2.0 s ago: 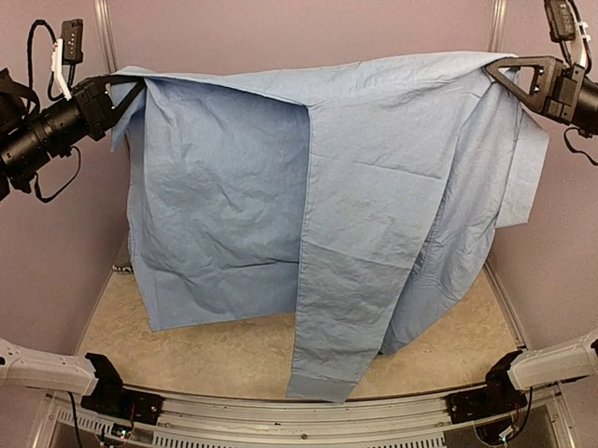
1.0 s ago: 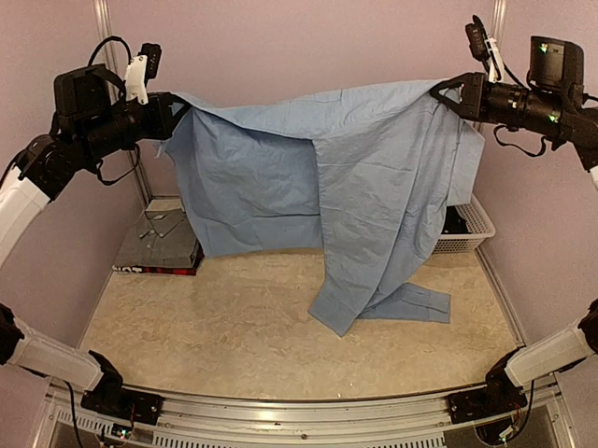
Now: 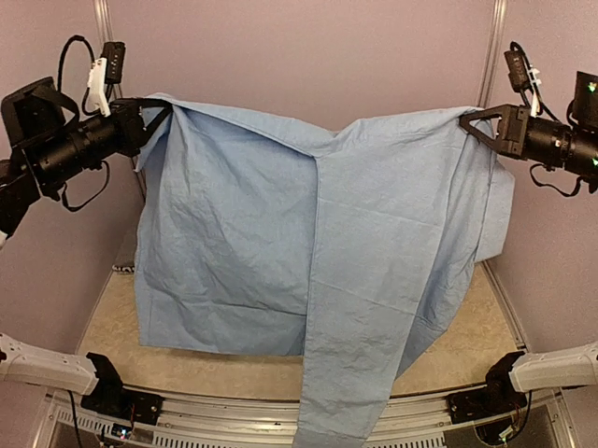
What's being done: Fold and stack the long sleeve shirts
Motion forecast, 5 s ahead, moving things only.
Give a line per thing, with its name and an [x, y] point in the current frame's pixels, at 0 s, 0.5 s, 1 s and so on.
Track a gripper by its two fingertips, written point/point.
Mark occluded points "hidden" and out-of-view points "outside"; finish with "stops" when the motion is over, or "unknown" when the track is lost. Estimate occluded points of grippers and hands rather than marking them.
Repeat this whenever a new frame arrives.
light blue long sleeve shirt: [322, 238] [313, 264] [310, 272] [310, 272] [310, 272] [310, 272] [311, 274] [314, 289] [315, 303] [315, 309] [315, 309]
robot's left gripper: [174, 104]/[174, 104] [227, 184]/[227, 184] [240, 203]/[241, 203] [227, 194]/[237, 194] [204, 208]/[226, 206] [229, 236]/[252, 235] [239, 285]/[262, 286] [231, 311]/[250, 311] [212, 337]/[232, 336] [239, 302]/[264, 304] [254, 297]/[281, 301]
robot's right gripper: [458, 120]/[458, 120] [396, 185]/[396, 185] [377, 208]/[377, 208] [374, 196]/[381, 196] [375, 200]/[393, 202] [368, 252]/[388, 251] [376, 282]/[395, 282] [384, 294]/[403, 295] [394, 321]/[414, 322] [379, 322]/[397, 321] [363, 365]/[382, 364]

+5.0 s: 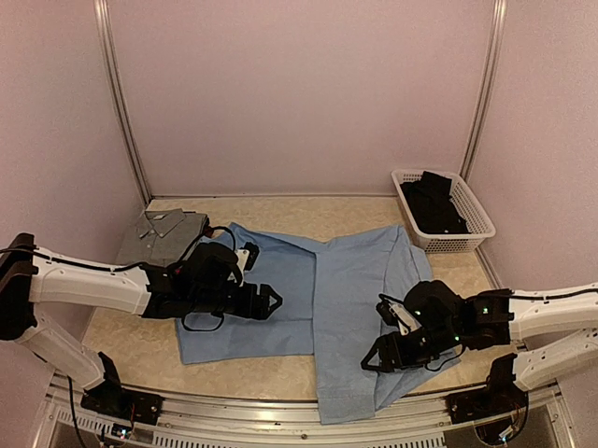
light blue long sleeve shirt: [315, 309] [315, 309] [313, 285] [316, 289] [318, 293] [320, 297] [318, 299] [318, 299] [317, 293] stops
robot's left gripper: [254, 297]/[281, 301] [253, 294]/[280, 299] [248, 287]/[277, 293] [252, 283]/[279, 293] [260, 282]/[287, 294] [259, 309]/[284, 322] [258, 315]/[283, 328] [255, 315]/[280, 328] [264, 316]/[284, 333] [302, 323]/[315, 339] [324, 339]/[330, 348]
robot's right gripper: [363, 366]/[381, 365] [358, 370]/[360, 370] [347, 270]/[347, 270] [347, 295]/[347, 295] [355, 325]/[356, 325] [352, 355]/[361, 355] [356, 376]/[357, 376] [350, 359]/[350, 359] [357, 330]/[357, 330] [357, 323]/[357, 323] [359, 326]/[359, 326]

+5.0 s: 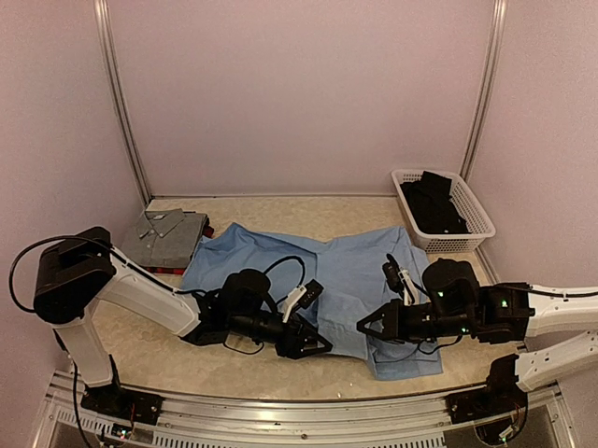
robot's left gripper: [325, 340]/[331, 348] [330, 339]/[330, 340] [345, 251]/[345, 251] [348, 150]/[348, 150] [344, 222]/[345, 222] [336, 216]/[336, 216] [324, 132]/[324, 132] [322, 111]/[322, 111] [342, 156]/[342, 156] [347, 211]/[348, 211] [326, 254]/[334, 254]
robot's right gripper: [359, 326]/[359, 326] [364, 329]/[369, 330] [369, 325]/[390, 327] [380, 303]/[406, 306] [380, 293]/[406, 295] [387, 290]/[414, 293] [365, 267]/[390, 268] [364, 266]/[388, 268] [369, 274]/[393, 276] [374, 275]/[397, 277] [375, 278]/[398, 280]

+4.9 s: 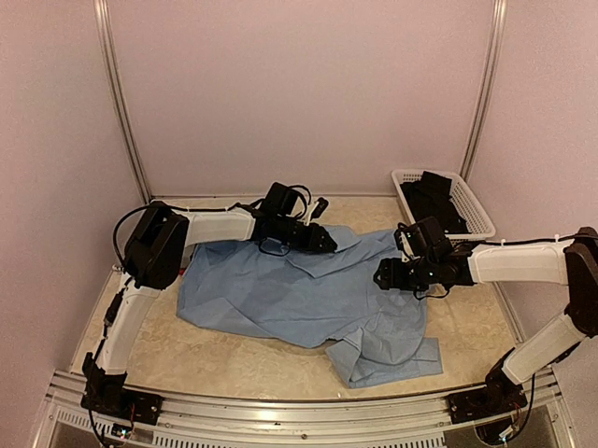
light blue long sleeve shirt: [316, 294] [316, 294] [316, 294] [317, 295] [323, 307] [325, 309] stops
robot's left gripper: [329, 248]/[336, 248] [300, 231]/[319, 232] [250, 282]/[275, 286] [243, 303]/[271, 308] [238, 321]/[268, 330] [241, 333]/[268, 342] [236, 328]/[260, 338] [262, 301]/[287, 315] [269, 301]/[298, 313] [267, 296]/[297, 308] [265, 293]/[296, 308]
robot's right gripper: [375, 278]/[398, 280] [374, 278]/[396, 278] [372, 293]/[395, 291] [373, 294]/[395, 292] [387, 307]/[410, 305] [392, 302]/[415, 301] [393, 294]/[415, 293] [377, 331]/[393, 322] [364, 399]/[383, 383] [351, 373]/[351, 373] [396, 361]/[396, 361]

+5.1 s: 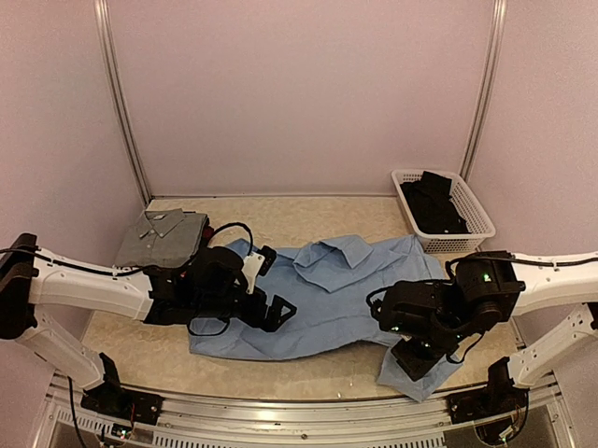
robot's left gripper: [265, 295]/[295, 311] [266, 309]/[293, 326] [309, 329]/[329, 354] [352, 346]/[370, 381] [387, 357]/[388, 406] [410, 364]/[397, 404] [394, 362]/[387, 379] [391, 375]/[391, 376] [417, 341]/[417, 341] [388, 268]/[388, 268] [379, 247]/[379, 247]
robot's right gripper: [402, 363]/[402, 363] [390, 352]/[390, 352] [372, 315]/[372, 315] [359, 315]/[367, 312] [373, 306]/[386, 303] [383, 296]/[395, 294] [383, 298]/[395, 297] [387, 294]/[398, 293] [405, 267]/[418, 268] [415, 260]/[430, 262] [414, 258]/[430, 262]

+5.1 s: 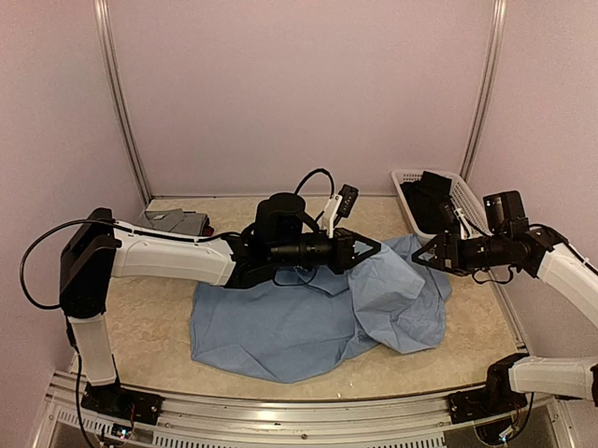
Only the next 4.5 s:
robot's left gripper: [379, 247]/[379, 247] [381, 240]/[381, 240] [379, 238]/[380, 239] [340, 266]/[355, 283] [349, 327]/[360, 354] [342, 345]/[349, 360] [307, 348]/[316, 370] [274, 344]/[288, 366] [261, 345]/[276, 368] [269, 353]/[279, 379]
robot's right gripper: [413, 257]/[429, 262] [409, 267]/[418, 277] [402, 268]/[402, 268] [418, 245]/[418, 245] [429, 236]/[429, 236] [435, 234]/[435, 234] [438, 232]/[438, 232] stops

